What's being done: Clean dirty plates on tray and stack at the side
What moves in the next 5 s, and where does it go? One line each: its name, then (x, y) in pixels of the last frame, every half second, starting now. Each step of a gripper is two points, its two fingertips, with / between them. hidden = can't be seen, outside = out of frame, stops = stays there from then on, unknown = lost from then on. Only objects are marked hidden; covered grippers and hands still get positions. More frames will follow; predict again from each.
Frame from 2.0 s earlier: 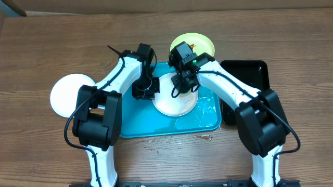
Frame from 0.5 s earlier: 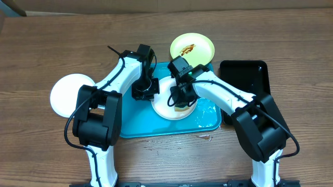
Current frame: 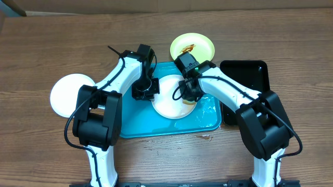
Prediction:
pale pinkish-white plate: (174, 97) (174, 97) (160, 86) (149, 78) (148, 73) (147, 70) (145, 70) (144, 70) (119, 75) (81, 80) (70, 87)
yellow and green sponge: (189, 98) (207, 76) (231, 84) (243, 93) (239, 101) (241, 94) (240, 95) (241, 96) (246, 87) stops
robot's left gripper: (152, 100)/(152, 100) (152, 100)/(152, 100) (138, 88)/(138, 88) (128, 77)/(128, 77) (132, 71)/(132, 71) (129, 68)/(129, 68) (128, 68)/(128, 68) (127, 68)/(127, 68) (98, 77)/(98, 77) (52, 90)/(53, 90) (43, 102)/(50, 97)
robot's right gripper: (195, 95)/(195, 95) (212, 72)/(212, 72) (246, 79)/(246, 79) (246, 93)/(246, 93) (243, 102)/(244, 102) (246, 92)/(246, 92) (243, 98)/(243, 98) (244, 99)/(244, 99) (251, 87)/(251, 87) stops

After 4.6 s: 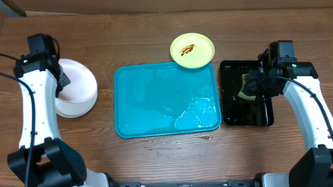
pale pinkish-white plate: (73, 81) (69, 88) (65, 96) (60, 103) (61, 104) (64, 102) (70, 98) (74, 95) stops
robot's left gripper: (49, 92)/(49, 92) (47, 100)/(56, 94) (98, 78)/(105, 76) (80, 90)/(80, 90) (71, 97)/(71, 96) (85, 100)/(85, 100) (96, 94)/(98, 93) (142, 50)/(162, 50) (171, 65)/(189, 54) (177, 69)/(192, 55) (180, 72)/(188, 63)

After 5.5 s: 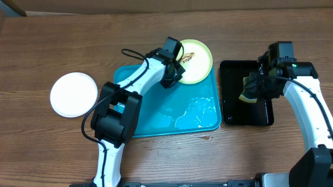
yellow plate: (191, 61) (182, 77) (181, 85) (180, 93) (180, 98) (180, 99) (180, 101) (181, 101) (181, 102) stops
yellow and green sponge: (248, 90) (247, 90) (245, 94) (242, 98) (236, 98) (225, 93) (210, 89) (182, 92) (178, 95) (181, 96) (189, 96)
robot's left gripper: (176, 80)/(177, 79) (162, 89)/(162, 89) (158, 95)/(159, 95) (154, 97)/(159, 97) (154, 97)/(160, 98) (157, 98)/(159, 98) (159, 99)/(159, 99) (159, 99)/(159, 99) (159, 99)/(159, 99) (162, 99)/(162, 99) (162, 99)/(162, 99)
robot's right gripper: (252, 92)/(252, 92) (251, 92)/(251, 92) (249, 90)/(249, 90) (246, 97)/(246, 97) (243, 99)/(244, 99) (241, 88)/(241, 88) (211, 91)/(212, 91) (183, 90)/(183, 90) (178, 95)/(178, 95) (189, 98)/(189, 98) (196, 102)/(196, 102)

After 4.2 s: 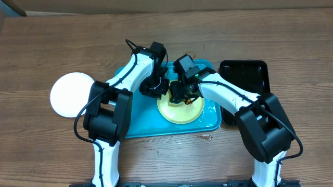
yellow and green sponge: (176, 96) (184, 96) (192, 96) (194, 98) (186, 103) (190, 97) (193, 103) (195, 100) (193, 98) (192, 96) (200, 92)
robot's right gripper: (180, 97)/(180, 97) (195, 100)/(196, 100) (197, 97)/(197, 97) (196, 98)/(196, 98) (189, 110)/(189, 110) (194, 95)/(195, 95) (198, 110)/(199, 110) (197, 100)/(197, 100) (190, 111)/(191, 111) (199, 98)/(200, 98) (202, 109)/(202, 109)

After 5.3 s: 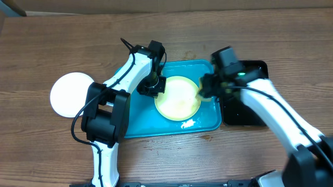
yellow plate: (177, 98) (168, 94) (152, 83) (156, 70) (155, 67) (155, 67) (155, 67) (152, 65) (136, 65) (99, 71) (73, 82)
yellow and green sponge: (204, 90) (241, 91) (243, 96) stops
robot's left gripper: (156, 97)/(156, 97) (145, 92)/(145, 92) (132, 77)/(132, 77) (142, 66)/(142, 66) (141, 64)/(141, 64) (141, 64)/(141, 64) (140, 63)/(140, 63) (140, 62)/(140, 62) (125, 65)/(125, 65) (72, 80)/(72, 80) (43, 95)/(43, 95)
robot's right gripper: (210, 90)/(210, 90) (246, 93)/(246, 93) (247, 98)/(247, 98) stops

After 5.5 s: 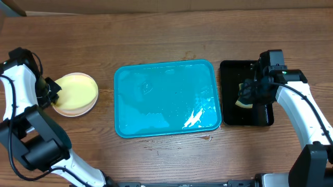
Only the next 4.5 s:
yellow and green sponge: (244, 96) (244, 92) (241, 96) (239, 100) (241, 89) (238, 100) (241, 87) (240, 89) (239, 92) (238, 92)
robot's left gripper: (53, 105)/(55, 104) (61, 97)/(72, 87) (97, 84)/(114, 78) (110, 84)/(130, 80) (110, 84)/(130, 80) (109, 84)/(131, 80) (109, 84)/(131, 80) (109, 85)/(131, 81) (106, 92)/(132, 87) (96, 102)/(126, 102)
robot's right gripper: (248, 98)/(248, 98) (248, 94)/(248, 94) (244, 97)/(244, 97) (241, 100)/(242, 100) (244, 90)/(244, 90) (241, 99)/(241, 99) (243, 88)/(247, 89) (242, 93)/(251, 93) (242, 80)/(270, 81) (245, 100)/(274, 100)

